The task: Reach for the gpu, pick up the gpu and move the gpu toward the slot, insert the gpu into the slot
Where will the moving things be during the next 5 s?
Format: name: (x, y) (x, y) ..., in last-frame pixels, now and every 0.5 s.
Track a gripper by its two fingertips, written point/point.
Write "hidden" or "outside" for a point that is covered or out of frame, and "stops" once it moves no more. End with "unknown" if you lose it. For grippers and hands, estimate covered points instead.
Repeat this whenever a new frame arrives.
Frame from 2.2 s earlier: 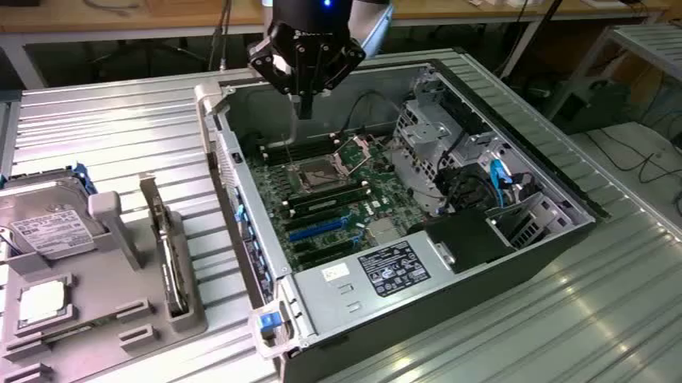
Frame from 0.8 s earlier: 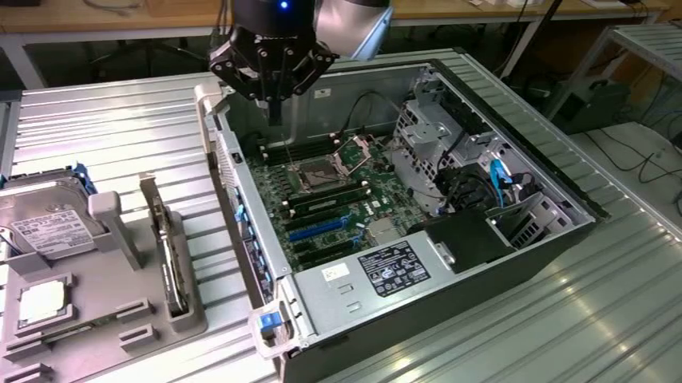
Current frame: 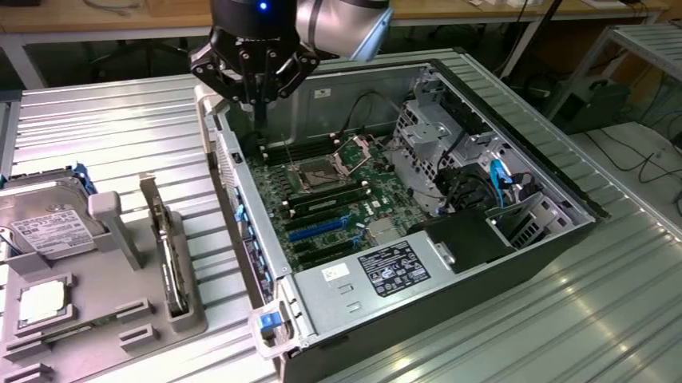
gripper: (259, 123)/(258, 123) (244, 126)/(244, 127) (230, 130)/(229, 130) (216, 133)/(215, 133) (198, 137)/(198, 137) (183, 141)/(182, 141) (164, 145)/(163, 145) (148, 149)/(147, 149) (133, 152)/(132, 152) stops

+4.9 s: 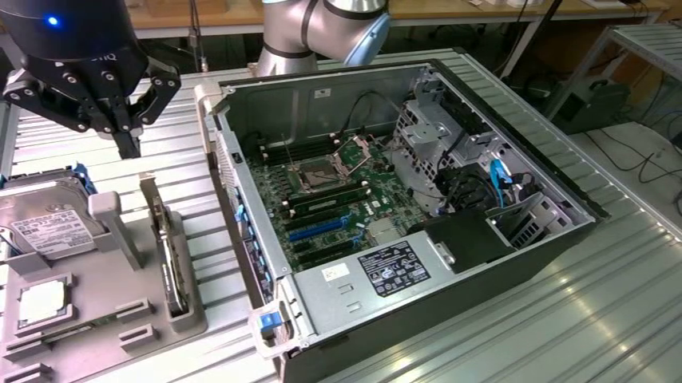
gripper: (133, 152)/(132, 152) (133, 152)/(132, 152) (136, 152)/(129, 153) (146, 150)/(118, 154) (155, 150)/(107, 159) (158, 165)/(109, 175) (161, 177)/(113, 188) (164, 185)/(116, 196) (165, 191)/(118, 202) (166, 196)/(121, 207) (168, 201)/(123, 213)

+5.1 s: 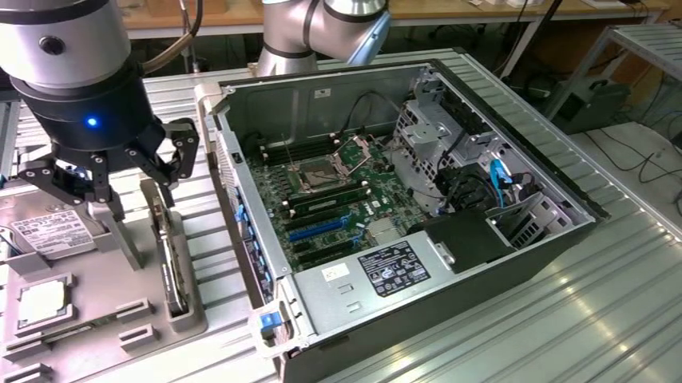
gripper: (168, 202)/(124, 214) (170, 208)/(127, 220) (172, 215)/(130, 227) (175, 225)/(134, 237) (177, 232)/(137, 245) (179, 236)/(139, 249) (181, 241)/(141, 253) (182, 246)/(143, 258) (183, 249)/(145, 261) stops

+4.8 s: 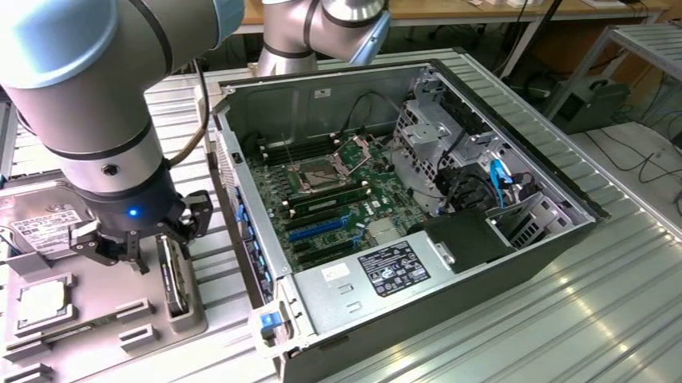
gripper: (186, 253)/(149, 265) (186, 254)/(150, 266) (187, 256)/(151, 268) (187, 257)/(151, 269) (187, 258)/(151, 270) (184, 259)/(154, 269) (181, 261)/(158, 268) (178, 262)/(162, 267) (177, 262)/(162, 267) (175, 255)/(159, 260) (171, 246)/(155, 251)

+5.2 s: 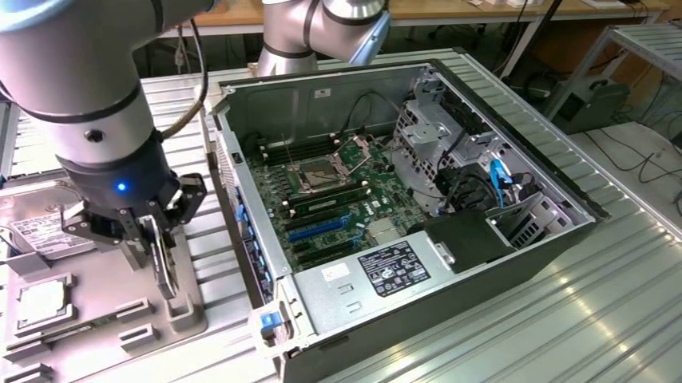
graphics card: (158, 238) (153, 230) (147, 217) (140, 202) (134, 192) (129, 179) (126, 165) (140, 157) (162, 152) (197, 145) (228, 140)
gripper: (169, 242)/(153, 247) (165, 232)/(148, 237) (161, 221)/(143, 226) (154, 205)/(134, 210) (148, 191)/(128, 196) (142, 176)/(120, 181) (135, 159)/(112, 165) (154, 153)/(132, 158) (180, 149)/(159, 153) (207, 144)/(187, 148) (238, 138)/(219, 142)

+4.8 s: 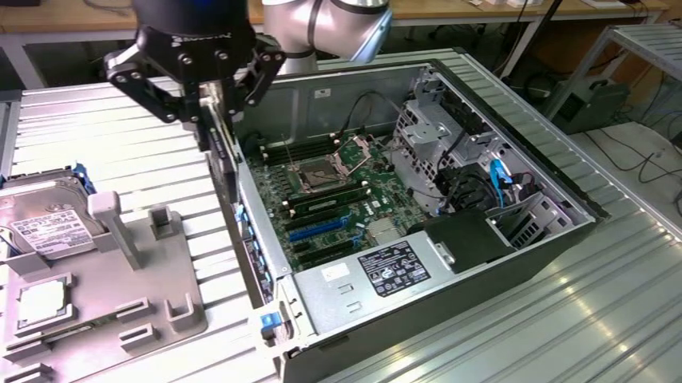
graphics card: (217, 141) (244, 137) (271, 133) (294, 129) (321, 125) (342, 122) (360, 119) (376, 117) (393, 114) (403, 113) (403, 113)
gripper: (228, 140)/(208, 144) (254, 135)/(235, 139) (277, 131)/(260, 135) (298, 127)/(281, 131) (322, 123)/(306, 127) (343, 119)/(329, 122) (361, 116)/(347, 119) (378, 113)/(365, 116) (395, 110)/(382, 113) (403, 108)/(391, 111) (403, 108)/(391, 111)

